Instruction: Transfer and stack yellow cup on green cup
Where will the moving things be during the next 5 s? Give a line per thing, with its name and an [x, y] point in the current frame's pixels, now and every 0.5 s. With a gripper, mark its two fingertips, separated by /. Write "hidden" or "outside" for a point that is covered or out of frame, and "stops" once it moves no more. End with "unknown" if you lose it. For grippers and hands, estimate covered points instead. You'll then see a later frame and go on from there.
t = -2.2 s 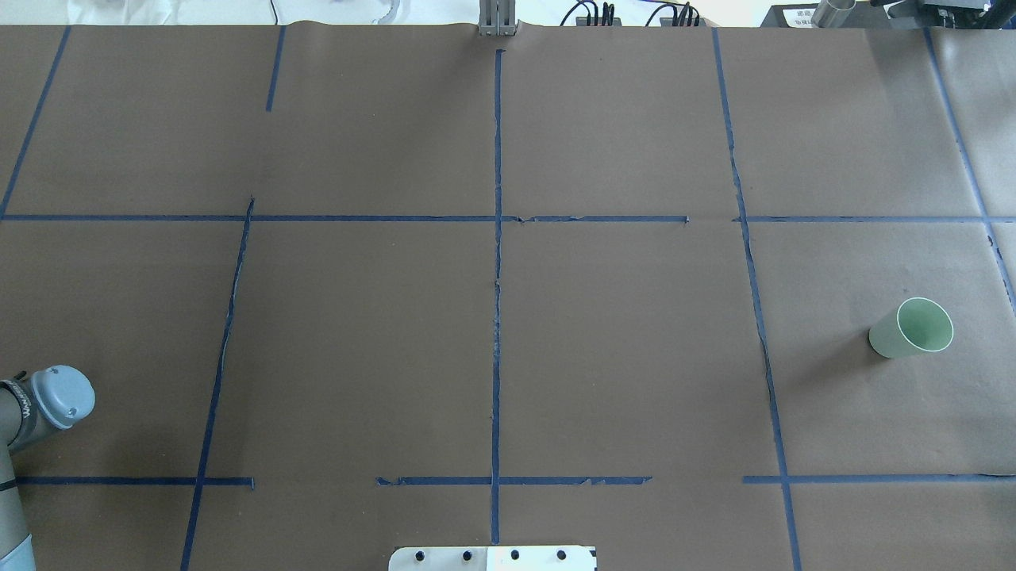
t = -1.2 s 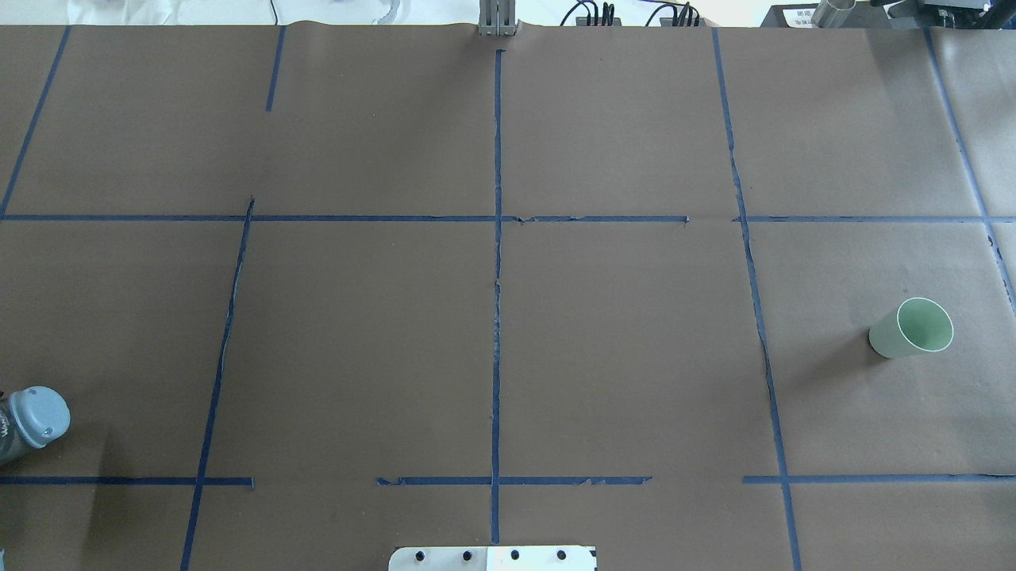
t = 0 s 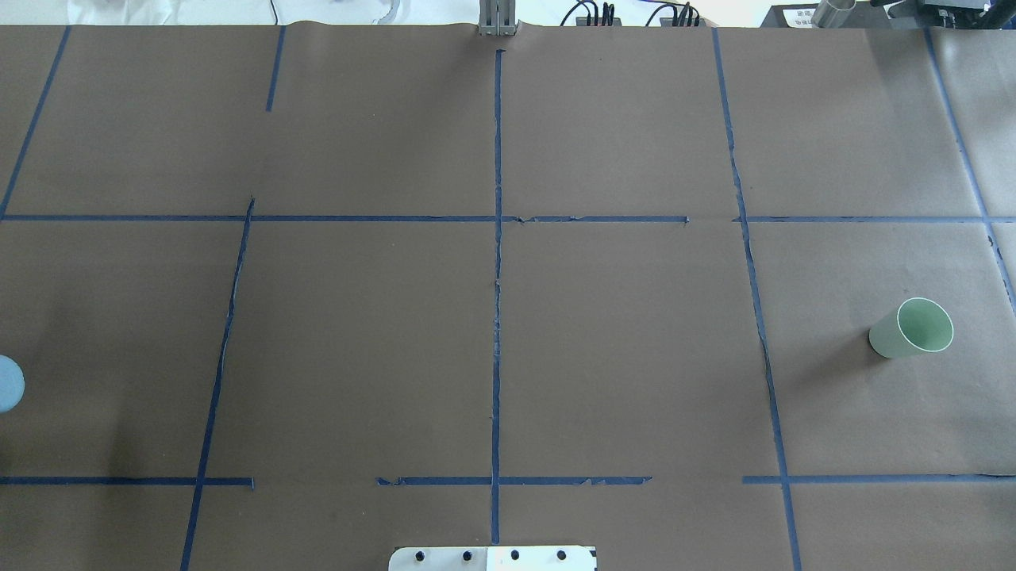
yellow cup: hidden hidden [127, 136] [242, 132] [378, 196] [474, 242] [512, 257] [523, 272] [530, 282] [532, 287] [538, 291]
robot's left gripper: outside outside [109, 143]/[155, 131] [267, 136]/[313, 142] [400, 210]/[441, 227] [473, 233]/[513, 256] [510, 244]/[549, 273] [522, 258]/[559, 290] [524, 268]/[563, 300] [527, 273]/[567, 304] [533, 273]/[573, 305]
robot's right gripper: outside outside outside [1013, 263]/outside [903, 213]/[951, 194] [752, 189]/[804, 181] [606, 203]/[666, 206] [553, 222]/[617, 234] [536, 256]/[602, 269] [536, 266]/[597, 278] [531, 266]/[584, 277]

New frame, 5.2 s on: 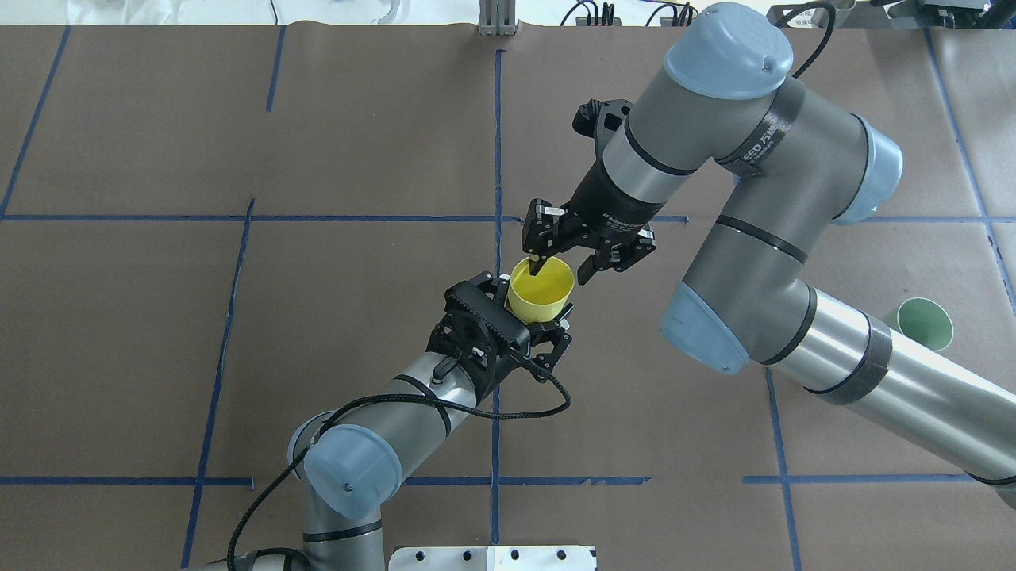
yellow cup: [540, 292] [540, 290] [541, 283] [543, 277] [575, 255] [658, 205] [790, 203] [920, 254] [959, 289] [949, 301] [931, 318]
robot's left gripper: [534, 274]/[574, 305] [536, 273]/[576, 305] [536, 268]/[582, 303] [525, 261]/[582, 304] [525, 259]/[583, 302] [526, 259]/[584, 301] [528, 258]/[586, 300] [533, 249]/[594, 290] stops
robot's right gripper: [534, 269]/[578, 278] [547, 278]/[562, 281] [550, 277]/[563, 279] [565, 274]/[569, 275] [577, 260]/[581, 261] [661, 208]/[664, 210] [831, 202]/[834, 204] [959, 267]/[962, 268] [988, 293]/[991, 295] [976, 305]/[979, 306] [962, 307]/[987, 316]

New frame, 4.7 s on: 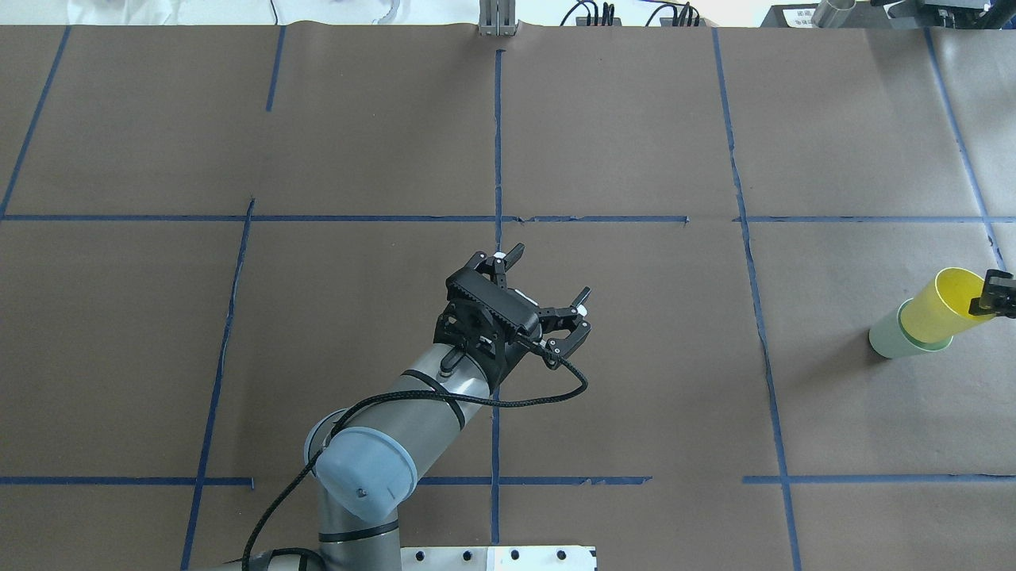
yellow cup: [945, 306] [924, 324] stops
robot's left gripper: [531, 249]/[591, 290] [534, 242]/[596, 283] [512, 187]/[578, 228] [452, 172]/[514, 206] [334, 171]/[397, 191] [145, 168]/[209, 192] outside outside outside outside outside
robot's right gripper: [973, 308]/[977, 310] [955, 303]/[996, 317] [939, 281]/[1004, 299] [960, 253]/outside [976, 241]/outside [1014, 217]/outside outside outside outside outside outside

